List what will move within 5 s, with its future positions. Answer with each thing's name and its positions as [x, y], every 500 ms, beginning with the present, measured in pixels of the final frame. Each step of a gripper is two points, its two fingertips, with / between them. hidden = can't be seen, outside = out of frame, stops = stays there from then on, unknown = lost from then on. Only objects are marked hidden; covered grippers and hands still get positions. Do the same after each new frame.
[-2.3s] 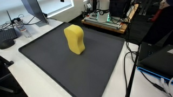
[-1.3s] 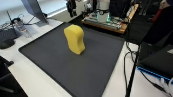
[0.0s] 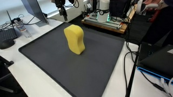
gripper: [67, 21]/[63, 16] [67, 26]/[62, 22] [66, 25]/[61, 21] [66, 16]/[64, 11] [71, 14]/[75, 11] [71, 14]/[77, 14] [75, 5]/[84, 7] [77, 2]/[86, 5] [84, 3]/[95, 7] [80, 3]/[90, 7] [72, 12]/[77, 16]

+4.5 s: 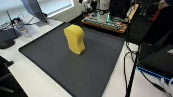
gripper: [81, 3]/[91, 7] [71, 11]/[77, 16] [81, 16]/[89, 18] [85, 15]/[95, 15] [86, 17]/[94, 16] [86, 19]/[90, 18] [89, 20]/[90, 19] [91, 19]/[90, 16] [92, 18]/[87, 11] [88, 11]/outside [86, 8]/outside

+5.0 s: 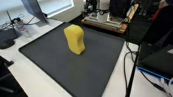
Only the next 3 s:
gripper: [86, 8]/outside [88, 18]/[78, 9] [90, 18]/[80, 11] [88, 11]/[75, 3] [85, 2]/outside [84, 1]/outside [84, 1]/outside

